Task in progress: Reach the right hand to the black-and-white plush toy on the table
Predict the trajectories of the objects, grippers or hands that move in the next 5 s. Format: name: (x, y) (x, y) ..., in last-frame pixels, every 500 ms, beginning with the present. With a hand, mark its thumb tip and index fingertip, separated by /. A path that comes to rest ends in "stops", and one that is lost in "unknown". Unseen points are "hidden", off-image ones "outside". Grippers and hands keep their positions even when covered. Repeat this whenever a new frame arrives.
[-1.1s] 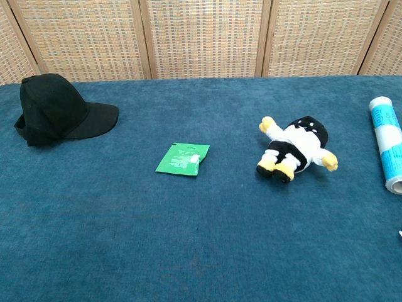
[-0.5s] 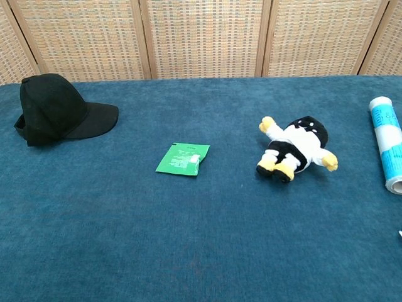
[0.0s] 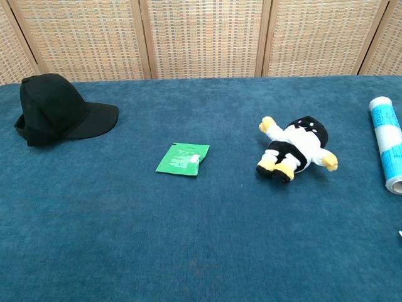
right robot hand: outside outside outside (367, 160)/(345, 116) (335, 165)/(321, 129) (331, 172)/(320, 139) (329, 177)/(321, 146) (327, 172)/(321, 146) (327, 168)/(322, 146) (327, 167)/(325, 148) (327, 164)/(328, 150)

